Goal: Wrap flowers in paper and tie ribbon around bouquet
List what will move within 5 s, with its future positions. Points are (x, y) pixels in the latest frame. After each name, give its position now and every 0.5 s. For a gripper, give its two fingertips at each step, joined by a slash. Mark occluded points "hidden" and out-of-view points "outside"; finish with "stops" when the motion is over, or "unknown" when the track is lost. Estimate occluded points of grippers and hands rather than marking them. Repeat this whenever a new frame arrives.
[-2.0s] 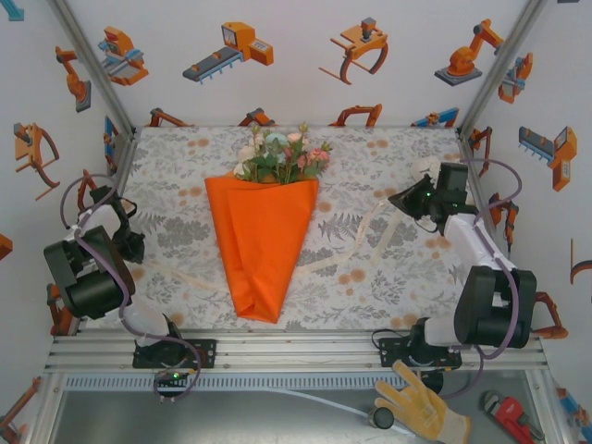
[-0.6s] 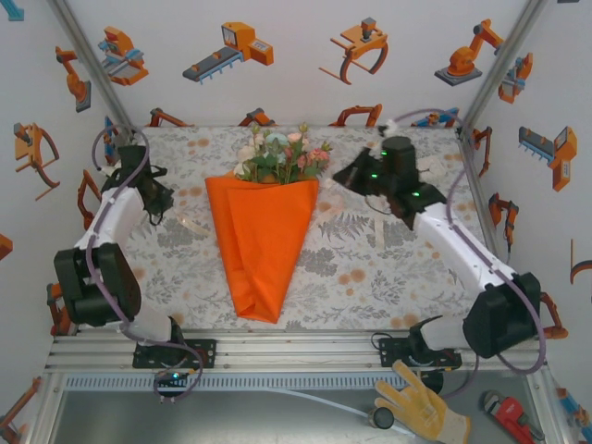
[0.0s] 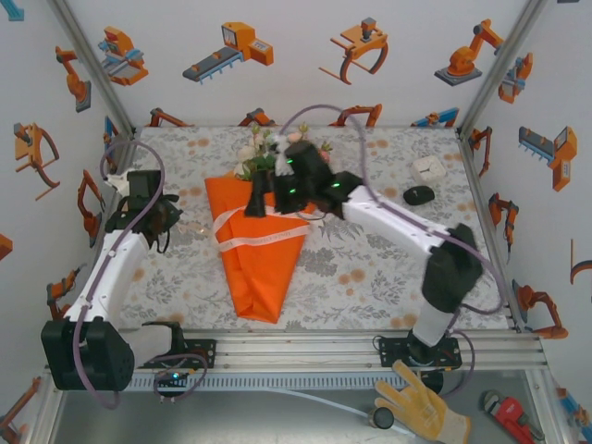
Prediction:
robot's left gripper: (159, 204)/(159, 204) (240, 189)/(240, 189) (280, 203)/(294, 219) (277, 209)/(287, 231) (281, 221)/(289, 241) (282, 229)/(284, 233) (284, 224)/(284, 224) (282, 226)/(282, 226) (283, 223)/(283, 223) stops
robot's right gripper: (249, 195)/(274, 192) (288, 183)/(313, 185) (336, 195)/(360, 202) (333, 210)/(354, 216) (338, 211)/(360, 217) (338, 212)/(360, 218) (310, 219)/(331, 218) (297, 230)/(315, 209) (290, 234)/(296, 217) (286, 230)/(292, 213) (281, 234)/(286, 215)

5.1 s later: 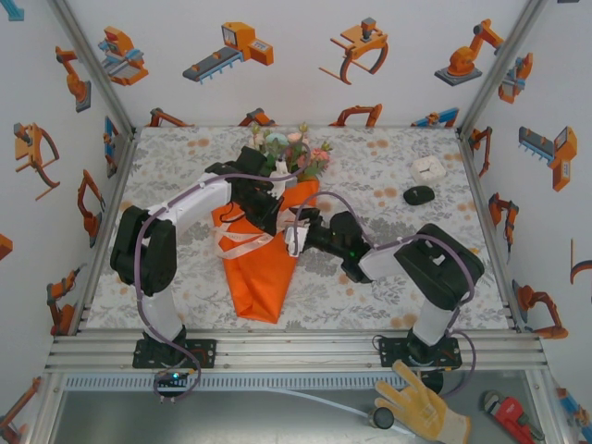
cream ribbon: (259, 235) (259, 235) (259, 235) (259, 233) (263, 229) (266, 229) stops
robot's left gripper: (282, 221)/(282, 221) (282, 221)/(282, 221) (282, 220)/(282, 220) (275, 211)/(282, 218) (246, 211)/(261, 216) (269, 220)/(280, 220) (275, 216)/(282, 215) (273, 213)/(277, 212) (272, 211)/(283, 212) (283, 216)/(283, 216) (297, 219)/(297, 219)
robot's right gripper: (279, 232)/(284, 213) (279, 227)/(283, 212) (279, 225)/(280, 219) (273, 220)/(273, 220) (277, 208)/(277, 208) (276, 210)/(276, 210) (274, 205)/(274, 205) (274, 203)/(274, 203) (273, 201)/(273, 201) (277, 202)/(278, 202) (315, 211)/(329, 206)

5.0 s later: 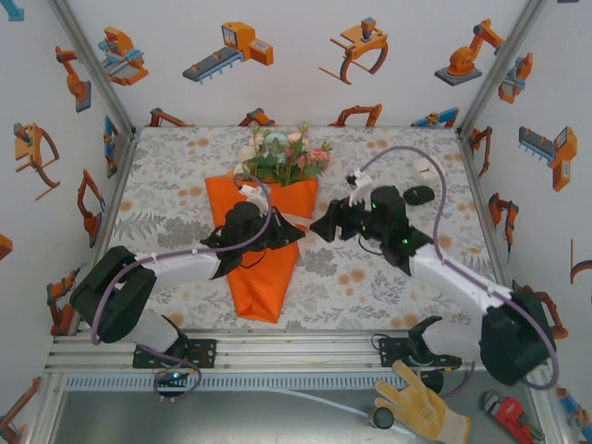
cream ribbon: (270, 231) (270, 231) (267, 233) (269, 243) (269, 243) (269, 243) (269, 243) (266, 243) (267, 243) (274, 244) (278, 245)
robot's left gripper: (297, 219)/(297, 219) (299, 213)/(299, 213) (251, 194)/(263, 189) (215, 207)/(228, 204) (233, 214)/(250, 217) (239, 203)/(248, 205) (231, 199)/(246, 200) (233, 201)/(233, 201) (162, 208)/(162, 208) (131, 241)/(131, 241) (134, 256)/(134, 256)
robot's right gripper: (315, 212)/(329, 207) (301, 226)/(308, 221) (311, 228)/(311, 228) (335, 242)/(335, 242) (334, 245)/(334, 245) (335, 243)/(335, 243) (342, 240)/(342, 240) (345, 239)/(345, 239) (380, 227)/(380, 227) (429, 223)/(429, 223) (445, 225)/(445, 225)

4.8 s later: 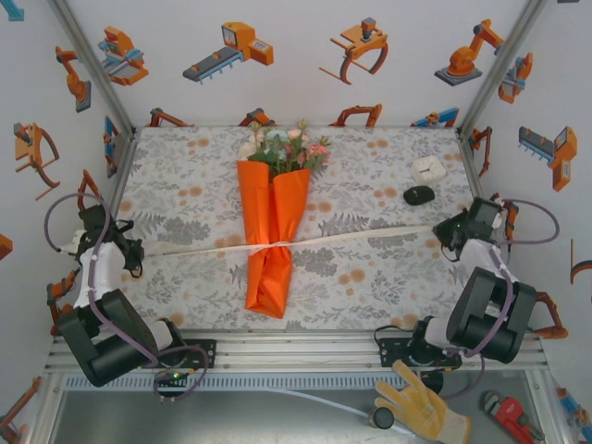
flower bouquet in orange paper: (276, 210) (276, 210) (276, 210) (276, 210) (275, 197) (275, 189) (283, 190) (294, 191) stops
cream ribbon: (279, 244) (276, 245) (276, 245) (276, 245) (281, 232) (286, 228) (285, 233) (281, 235) (286, 232) (290, 230) (295, 227)
robot's left gripper: (122, 257)/(122, 257) (139, 251)/(146, 232) (205, 199)/(227, 209) (223, 230)/(237, 241) (225, 224)/(225, 224) (179, 229)/(179, 229) (177, 236)/(177, 236) (164, 198)/(193, 187) (211, 235)/(237, 244) (223, 242)/(223, 242) (235, 200)/(235, 200)
robot's right gripper: (448, 224)/(448, 224) (431, 200)/(442, 213) (313, 235)/(325, 222) (298, 253)/(302, 243) (310, 228)/(310, 228) (346, 219)/(346, 219) (377, 223)/(377, 223) (394, 209)/(415, 220) (364, 199)/(383, 201) (364, 200)/(381, 201) (335, 203)/(350, 197)

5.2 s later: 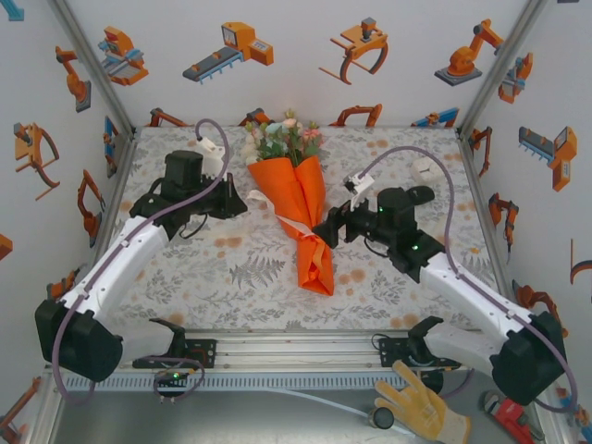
flower bouquet in orange paper: (294, 191) (294, 191) (285, 187) (304, 188) (308, 188) (301, 187) (288, 186) (271, 190) (279, 192) stops
cream ribbon: (298, 227) (296, 231) (289, 228) (319, 228) (327, 227) (322, 226) (310, 227) (298, 236) stops
robot's left gripper: (243, 191)/(243, 191) (206, 207)/(206, 207) (176, 210)/(176, 210) (150, 229)/(151, 229) (291, 212)/(305, 221) (305, 222)/(305, 222) (263, 220)/(263, 220) (246, 226)/(247, 226) (255, 220)/(273, 226) (212, 209)/(239, 219) (208, 233)/(223, 242)
robot's right gripper: (316, 213)/(334, 201) (337, 230)/(349, 212) (339, 219)/(339, 219) (371, 214)/(371, 214) (356, 207)/(356, 207) (367, 205)/(367, 205) (384, 211)/(384, 211) (375, 210)/(390, 210) (308, 230)/(321, 220) (304, 208)/(318, 197) (306, 214)/(320, 202)

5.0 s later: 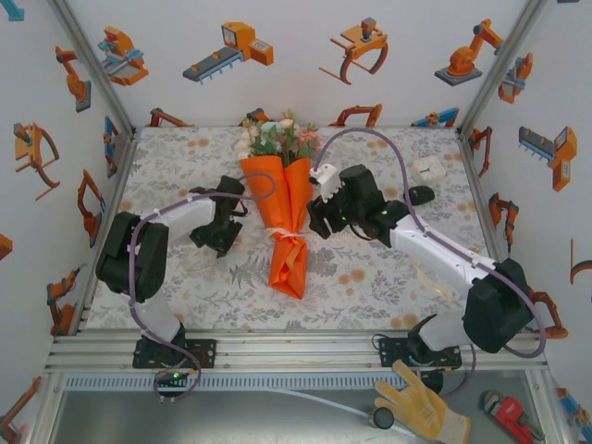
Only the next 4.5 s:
robot's left gripper: (208, 233)/(223, 241) (198, 225)/(217, 231) (196, 230)/(214, 234) (198, 233)/(198, 233) (220, 185)/(220, 185) (241, 185)/(241, 185) (243, 182)/(243, 182) (226, 189)/(241, 196) (232, 192)/(254, 204) (248, 181)/(261, 190)
robot's right gripper: (306, 214)/(320, 202) (307, 216)/(321, 204) (306, 216)/(319, 204) (306, 217)/(320, 204) (283, 203)/(296, 189) (242, 205)/(252, 190) (242, 193)/(248, 185) (244, 188)/(244, 188) (242, 179)/(242, 179) (242, 176)/(242, 175)

